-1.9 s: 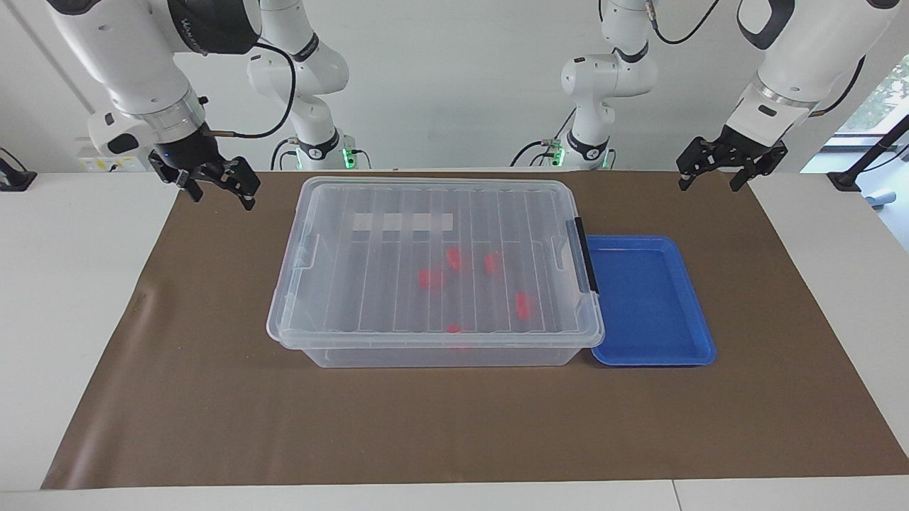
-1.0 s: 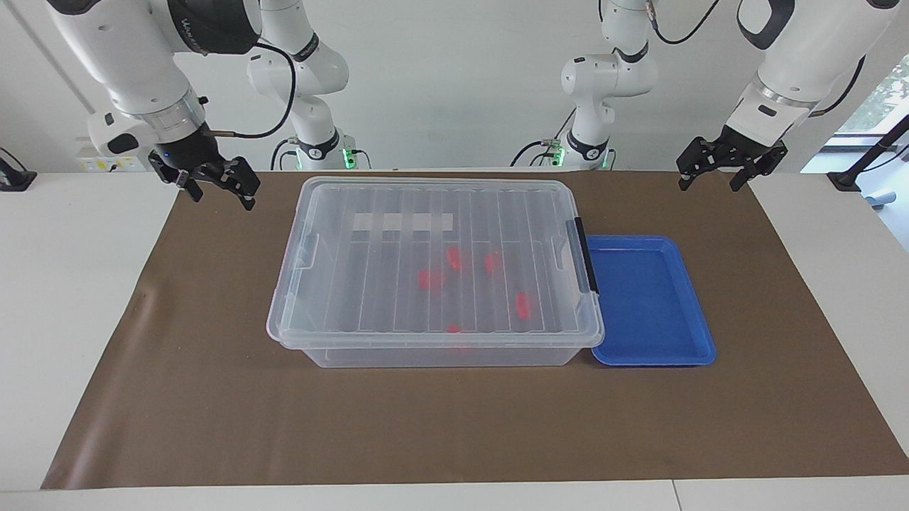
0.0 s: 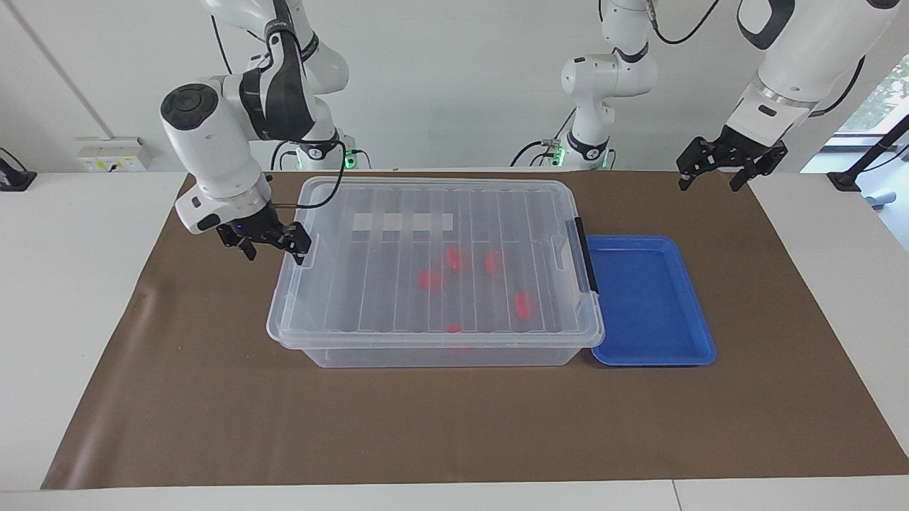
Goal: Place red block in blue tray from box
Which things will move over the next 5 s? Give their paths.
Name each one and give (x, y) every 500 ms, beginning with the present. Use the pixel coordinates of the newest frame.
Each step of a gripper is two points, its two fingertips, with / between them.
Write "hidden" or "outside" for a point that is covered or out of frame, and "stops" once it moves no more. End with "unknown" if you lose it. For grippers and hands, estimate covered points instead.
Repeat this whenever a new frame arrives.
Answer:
clear plastic lid: (436, 257) (436, 257) (435, 256) (411, 255) (370, 255) (350, 254) (341, 254) stops
robot's left gripper: (688, 185)/(736, 185) (688, 185)/(736, 185) (688, 185)/(736, 185) (688, 185)/(736, 185) (688, 185)/(736, 185) (688, 185)/(736, 185) (687, 185)/(735, 185) (651, 189)/(700, 191) (565, 211)/(612, 216) (521, 251)/(564, 257) (510, 277)/(550, 280)
robot's right gripper: (256, 257)/(300, 262) (259, 260)/(302, 265) (248, 260)/(291, 265) (218, 262)/(262, 264) (181, 264)/(227, 263) (161, 263)/(208, 260) (150, 261)/(197, 258) (159, 249)/(209, 246) (176, 194)/(227, 194) stops

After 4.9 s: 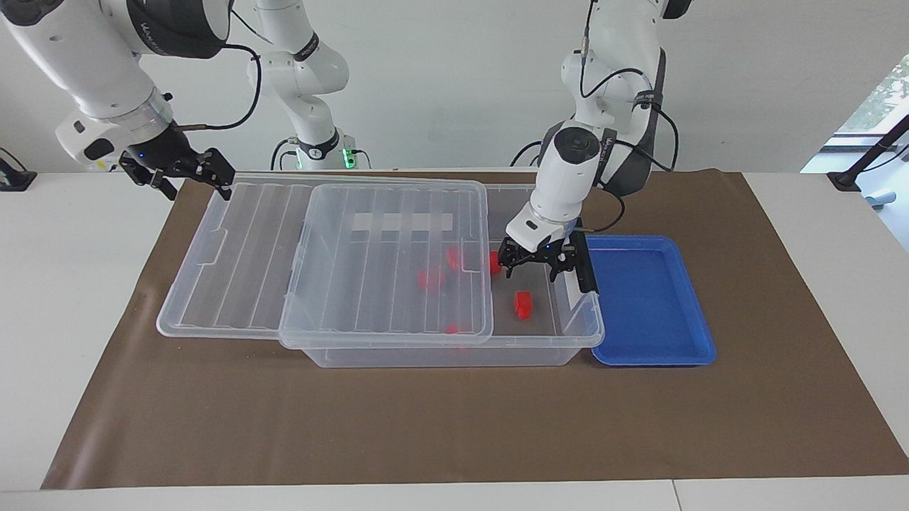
clear plastic lid: (339, 254) (339, 254) (339, 254) (339, 254) (339, 254) (339, 254) (339, 254) (340, 254) (349, 254) (366, 255) (416, 257)
red block: (523, 305) (523, 305) (522, 305) (530, 293) (553, 254) (613, 250) (653, 266) (641, 288) (641, 296) (646, 297) (648, 298)
robot's left gripper: (511, 275)/(551, 278) (507, 289)/(545, 290) (513, 298)/(528, 298) (524, 282)/(538, 282) (541, 241)/(556, 241) (597, 238)/(612, 237) (648, 259)/(663, 260) (632, 283)/(646, 284) (633, 289)/(646, 290) (637, 288)/(659, 289) (636, 279)/(674, 280)
robot's right gripper: (175, 195)/(226, 196) (174, 195)/(225, 196) (174, 195)/(225, 196) (174, 195)/(225, 196) (172, 197)/(222, 197) (157, 216)/(167, 216) (176, 252)/(176, 252) (182, 254)/(182, 254) (190, 259)/(190, 258) (228, 263)/(228, 263) (261, 263)/(261, 263)

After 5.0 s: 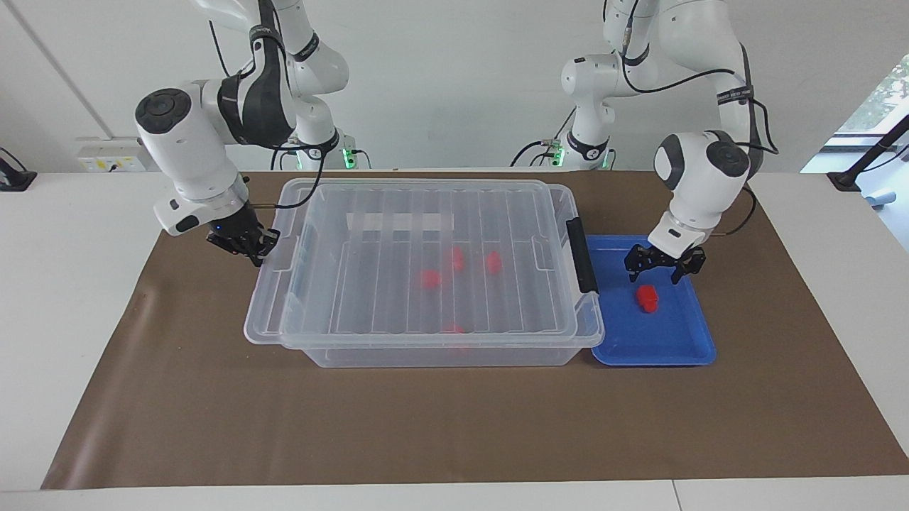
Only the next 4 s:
clear plastic lid: (416, 257) (432, 257) stops
robot's left gripper: (636, 279)/(674, 280) (671, 234)/(716, 234) (692, 205)/(740, 206) (696, 202)/(742, 199) (696, 200)/(742, 198) stops
robot's right gripper: (261, 263)/(261, 263) (281, 262)/(281, 262) (276, 255)/(277, 256) (222, 199)/(223, 199) (188, 191)/(219, 194) (179, 189)/(229, 193) stops

